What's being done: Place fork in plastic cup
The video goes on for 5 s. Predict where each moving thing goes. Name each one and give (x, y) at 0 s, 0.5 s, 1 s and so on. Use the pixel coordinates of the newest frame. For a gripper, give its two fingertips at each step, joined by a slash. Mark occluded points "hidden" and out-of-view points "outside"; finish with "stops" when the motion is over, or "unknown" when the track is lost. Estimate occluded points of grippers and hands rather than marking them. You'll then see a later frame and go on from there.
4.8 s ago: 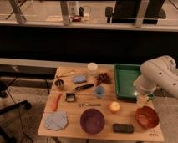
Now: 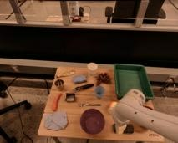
robot's right gripper: (119, 131)/(109, 109) (118, 132)/(107, 110) (109, 127)/(99, 106) (104, 122)/(95, 101) (98, 119)/(89, 98) (95, 115)/(86, 95) (94, 113)/(85, 93) (89, 108)/(81, 90) (86, 107)/(77, 90) (83, 106)/(73, 90) (83, 106)/(74, 91)

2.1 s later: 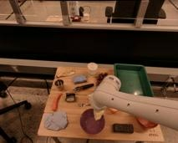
robot's right gripper: (97, 118)/(88, 97) (95, 115)/(86, 94) (94, 112)/(85, 92) (88, 108)/(80, 90) (85, 107)/(76, 90) (83, 106)/(73, 90) (84, 106)/(76, 91) (88, 106)/(81, 91) (89, 108)/(83, 92) (89, 110)/(83, 94) (89, 109)/(83, 95)

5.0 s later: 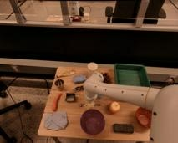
robot's right gripper: (89, 109)/(83, 95) (89, 108)/(84, 96) (90, 107)/(85, 95) (91, 107)/(86, 95) (91, 107)/(87, 97) (91, 107)/(87, 99) (90, 107)/(88, 102) (90, 106)/(89, 103) (90, 105)/(89, 104) (89, 105)/(89, 104) (89, 103)/(89, 101)

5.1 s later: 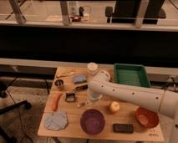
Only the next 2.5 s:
metal fork: (89, 103) (90, 100) (91, 97) (94, 93) (97, 89) (101, 87)
robot's right gripper: (89, 103)/(89, 101) (90, 100)/(90, 99) (92, 97)/(91, 96) (93, 94)/(93, 92) (94, 90)/(94, 88) (98, 89)/(97, 87)

